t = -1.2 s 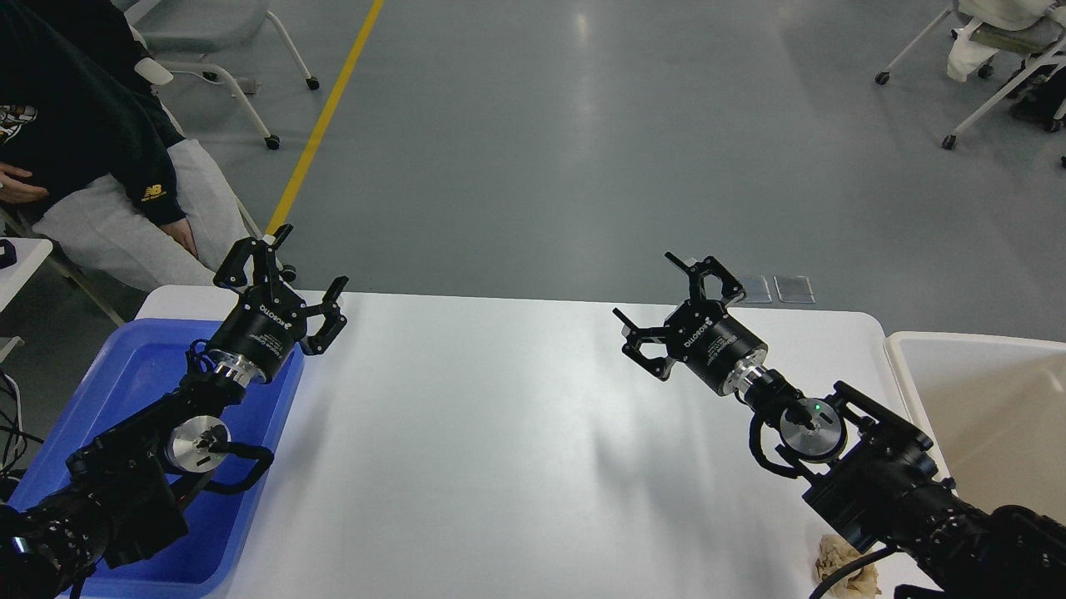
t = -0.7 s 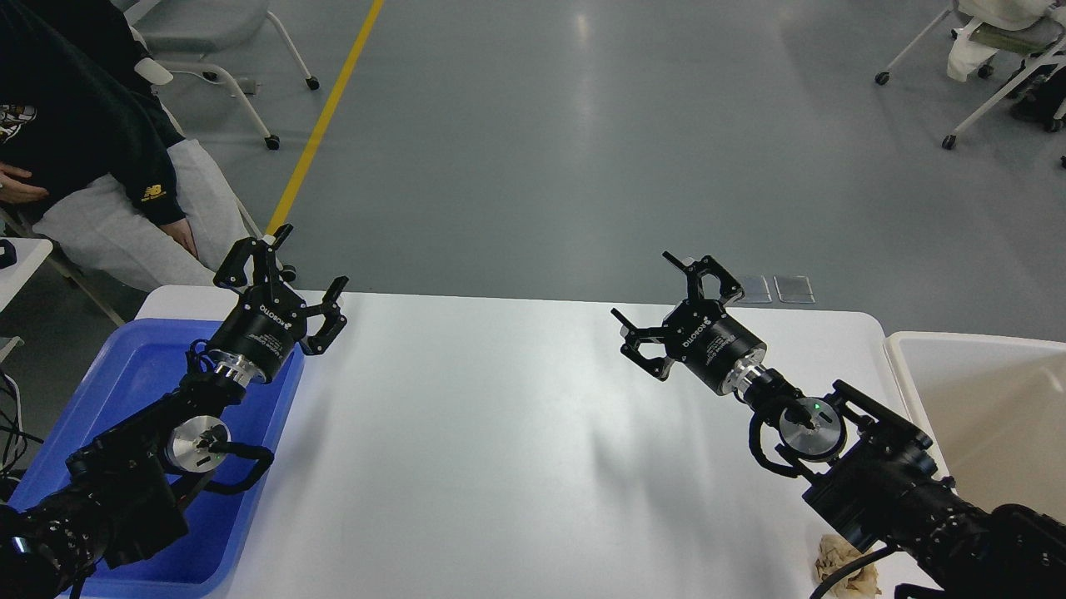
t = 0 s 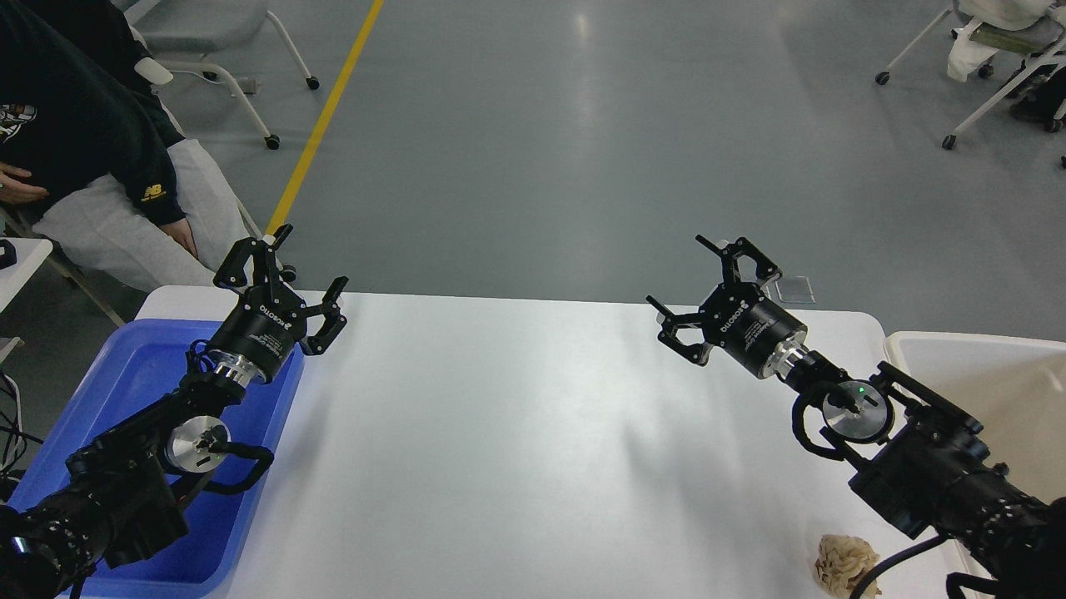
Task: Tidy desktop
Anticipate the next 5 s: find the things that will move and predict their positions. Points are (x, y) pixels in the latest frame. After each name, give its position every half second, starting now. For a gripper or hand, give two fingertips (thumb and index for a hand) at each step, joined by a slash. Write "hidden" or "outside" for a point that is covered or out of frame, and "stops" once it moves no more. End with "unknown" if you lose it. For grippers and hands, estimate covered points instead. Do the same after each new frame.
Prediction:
crumpled brown paper ball: (846, 566) (846, 566) (846, 566) (846, 566) (846, 566) (846, 566) (846, 566) (844, 566) (840, 569) (832, 573) (824, 532)
robot's right gripper: (699, 236)/(653, 289) (766, 200)/(730, 266) (823, 239)/(817, 308) (812, 351)/(838, 410) (823, 450)/(878, 480) (813, 493)/(873, 509) (807, 521)/(868, 531) (805, 532)/(864, 539) (807, 540)/(834, 542) (822, 551)/(822, 551) (811, 508)/(811, 508)

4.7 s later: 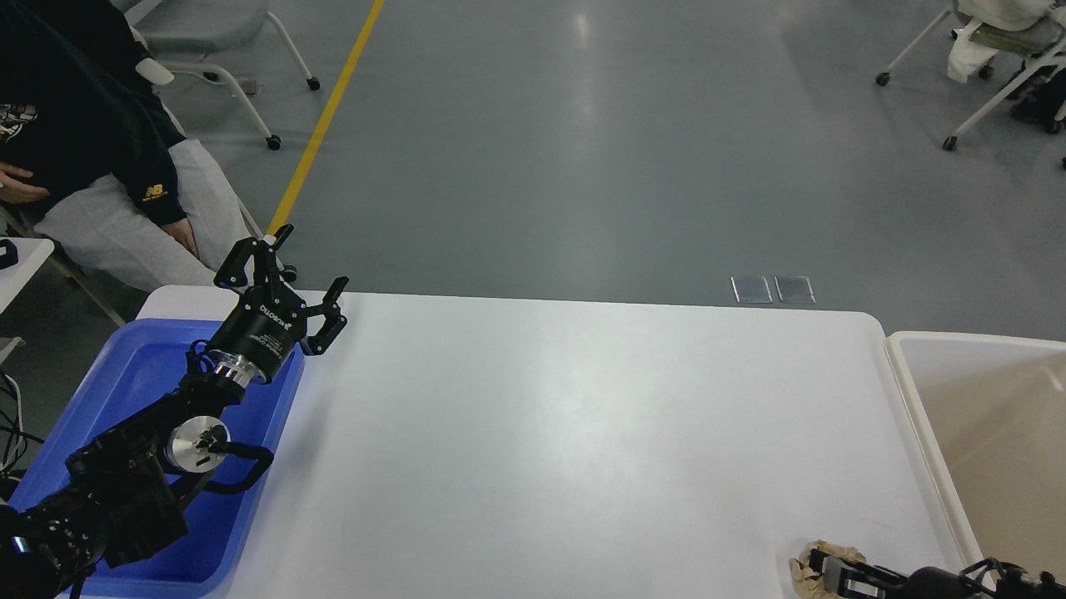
crumpled brown paper ball: (826, 572) (823, 502) (859, 417) (986, 365) (1016, 380) (1019, 412) (1019, 442) hidden hidden hidden hidden
human hand on the left: (32, 173)/(47, 191) (32, 173)/(47, 191) (32, 173)/(47, 191) (32, 173)/(47, 191) (36, 174)/(50, 192) (43, 175)/(55, 194) (49, 176)/(61, 195) (109, 197)/(116, 218) (179, 224)/(182, 248) (202, 199)/(201, 221) (218, 141)/(215, 155)
human hand on the right: (177, 241)/(198, 260) (177, 241)/(198, 260) (177, 241)/(198, 260) (177, 241)/(198, 260) (176, 240)/(198, 259) (174, 239)/(197, 258) (173, 237)/(195, 257) (174, 215)/(189, 236) (179, 193)/(187, 217) (214, 175)/(229, 197) (228, 141)/(235, 163)
robot's right gripper: (812, 541)/(812, 541) (816, 471)/(816, 471) (874, 368)/(874, 368) (1024, 329)/(1024, 329) outside outside outside/(1031, 485) outside/(1028, 479) (1024, 328)/(976, 381) (866, 198)/(812, 249) (715, 200)/(666, 252)

